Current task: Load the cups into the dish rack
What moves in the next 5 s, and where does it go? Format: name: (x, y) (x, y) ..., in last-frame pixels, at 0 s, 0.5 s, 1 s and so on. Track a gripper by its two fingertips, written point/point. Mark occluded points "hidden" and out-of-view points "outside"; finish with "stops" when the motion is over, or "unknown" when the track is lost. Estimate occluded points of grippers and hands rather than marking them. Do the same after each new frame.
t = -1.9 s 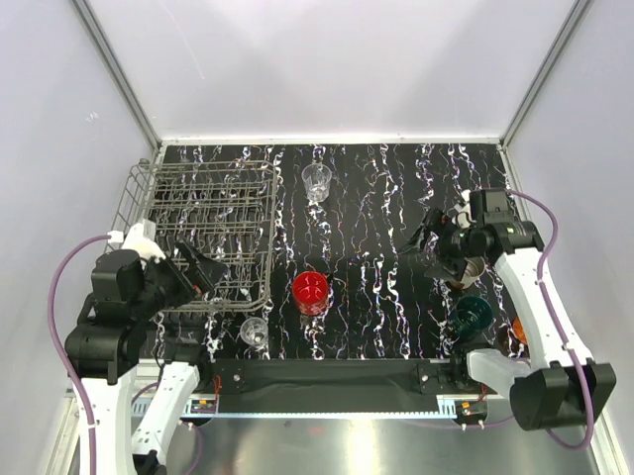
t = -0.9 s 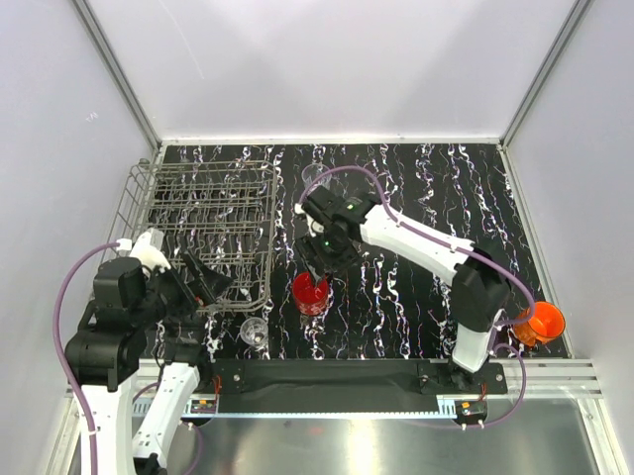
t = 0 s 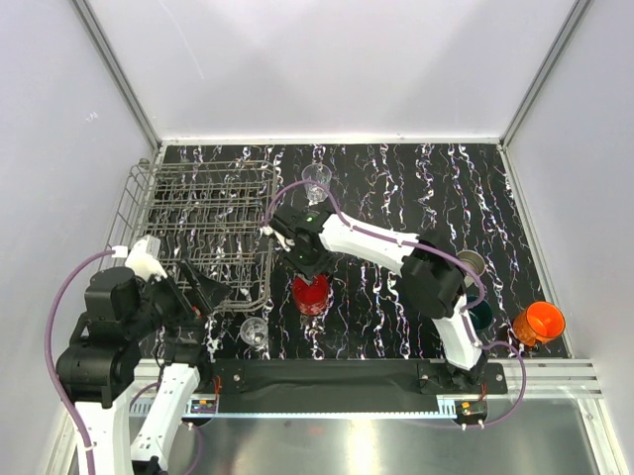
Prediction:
red mug: (310, 293) (307, 290) (292, 236) (267, 181) (245, 182) (233, 187) (225, 190) (229, 195) (211, 197) (194, 198) (177, 188)
robot's left gripper: (203, 299)/(231, 288) (205, 302)/(232, 293) (222, 270)/(242, 268) (228, 242)/(241, 252) (229, 214)/(237, 226) (238, 217)/(242, 223) (245, 224)/(246, 225) (246, 228)/(247, 228) (240, 235)/(241, 234) (204, 230)/(207, 229) (192, 202)/(195, 201)
robot's right gripper: (311, 285)/(322, 274) (318, 279)/(320, 277) (311, 254)/(313, 253) (276, 189)/(277, 191) (251, 201)/(251, 204) (241, 206)/(241, 209) (234, 209)/(235, 211) (233, 209)/(236, 220) (255, 215)/(268, 237) (335, 258)/(366, 266) (356, 273)/(388, 275)

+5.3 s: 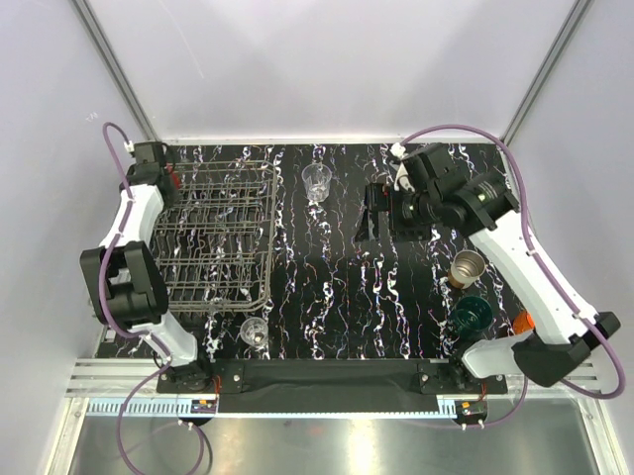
robot's left gripper: (167, 204)/(171, 203) (162, 212)/(165, 211) (159, 207)/(162, 206) (161, 213)/(167, 210) (146, 219)/(172, 207) (165, 214)/(194, 200) (236, 190)/(270, 183) (200, 241)/(235, 237) (162, 281)/(196, 272) (147, 299)/(178, 290) (169, 302)/(195, 301)
robot's right gripper: (358, 239)/(393, 239) (367, 222)/(401, 224) (369, 213)/(401, 217) (368, 210)/(401, 215) (368, 210)/(401, 215) (396, 223)/(432, 231) (393, 234)/(428, 243) (315, 286)/(345, 282) (276, 329)/(295, 324) (263, 329)/(278, 327) (272, 336)/(272, 336)

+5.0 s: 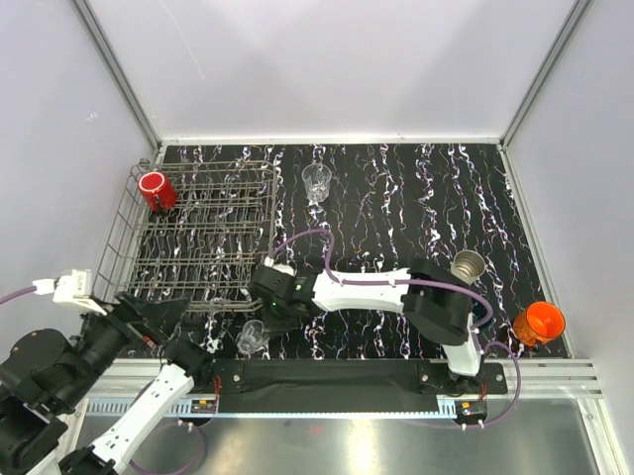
small clear glass: (253, 336) (283, 328) (293, 308) (289, 289) (279, 275) (273, 256) (277, 247) (263, 216) (226, 191) (198, 189) (189, 192)
robot's left gripper: (163, 302)/(190, 300) (208, 315)/(218, 322) (242, 258)/(236, 277) (258, 247)/(248, 270) (266, 246)/(259, 266) (267, 248)/(261, 264) (269, 247)/(266, 254) (263, 209)/(273, 208) (210, 201)/(223, 189) (193, 192)/(204, 182) (186, 197)/(195, 186)
robot's right gripper: (269, 335)/(269, 335) (289, 323)/(289, 323) (314, 303)/(314, 303) (304, 289)/(304, 289) (292, 272)/(292, 272) (287, 254)/(287, 254) (287, 246)/(288, 248) (317, 229)/(344, 237) (366, 253)/(404, 258) (375, 235)/(415, 234) (391, 226)/(430, 226)

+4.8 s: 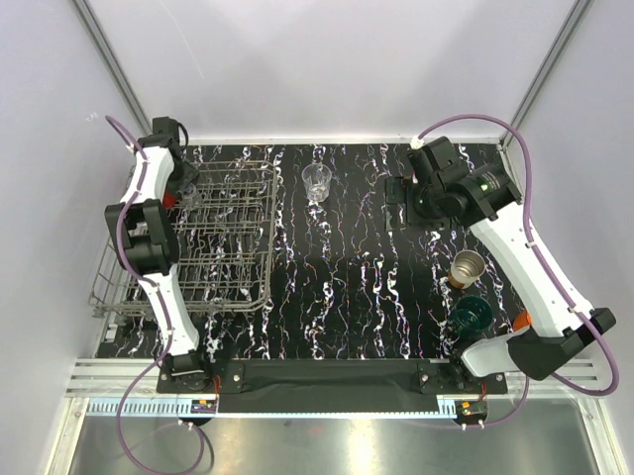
large clear glass: (317, 182) (317, 182) (317, 182) (317, 182) (317, 182) (317, 182) (317, 182) (317, 182) (315, 184) (315, 177) (331, 204)
robot's left gripper: (184, 197)/(194, 186) (184, 196)/(192, 184) (178, 202)/(195, 178) (178, 193)/(199, 166) (206, 260)/(231, 237) (191, 294)/(221, 275) (194, 294)/(224, 275) (194, 293)/(225, 275) (198, 292)/(229, 275) (233, 249)/(254, 241) (264, 213)/(267, 220)
robot's right gripper: (387, 228)/(427, 227) (389, 225)/(428, 226) (386, 226)/(424, 227) (377, 222)/(414, 226) (351, 168)/(384, 180) (332, 162)/(361, 173) (328, 168)/(354, 178) (322, 182)/(343, 189) (326, 188)/(328, 189) (324, 181)/(327, 182) (333, 210)/(334, 212)

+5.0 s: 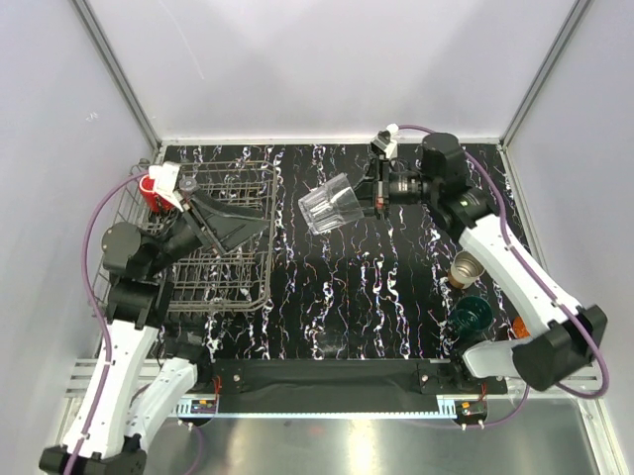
large clear glass: (331, 204) (338, 199) (331, 199) (311, 192) (265, 178) (225, 179) (219, 184) (230, 191) (235, 193) stops
robot's left gripper: (264, 213)/(267, 220) (313, 217)/(311, 230) (321, 202)/(322, 210) (321, 203)/(327, 208) (231, 185)/(250, 175) (207, 185)/(228, 175) (207, 188)/(228, 180) (224, 193)/(243, 186) (222, 196)/(249, 186) (211, 182)/(240, 171) (190, 194)/(223, 178)
robot's right gripper: (333, 210)/(334, 212) (336, 205)/(336, 207) (333, 207)/(333, 209) (326, 202)/(333, 219) (347, 217)/(376, 230) (355, 252)/(386, 262) (371, 250)/(405, 255) (390, 250)/(426, 254) (391, 259)/(427, 262) (396, 259)/(432, 262) (408, 248)/(446, 253)

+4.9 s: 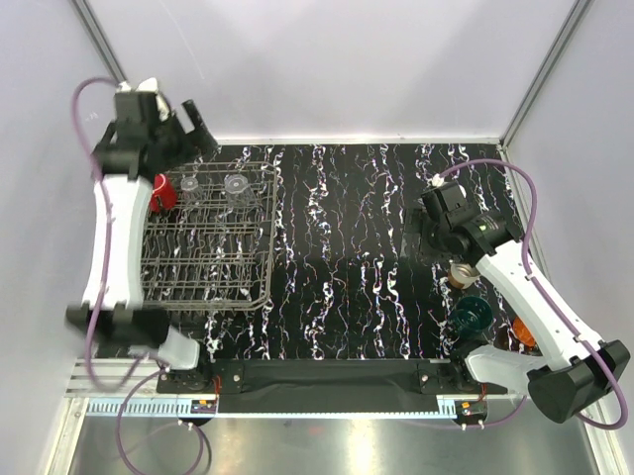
cream cup with brown band: (466, 269) (466, 269) (466, 269) (466, 269) (463, 267) (443, 247) (383, 252) (304, 291) (268, 295) (253, 291) (244, 282)
robot's left gripper: (183, 161)/(217, 145) (206, 273)/(231, 262) (220, 279)/(244, 270) (220, 280)/(246, 272) (216, 289)/(244, 283) (220, 304)/(245, 302) (231, 294)/(243, 300) (240, 282)/(245, 295) (246, 292)/(249, 309) (245, 293)/(248, 310) (243, 291)/(248, 300)
robot's right gripper: (405, 252)/(442, 257) (426, 241)/(464, 250) (452, 240)/(482, 258) (445, 243)/(471, 262) (448, 263)/(461, 272) (450, 255)/(452, 257) (374, 233)/(374, 234) (292, 296)/(292, 296) (261, 291)/(262, 291) (244, 294)/(245, 294) (243, 289)/(256, 285)

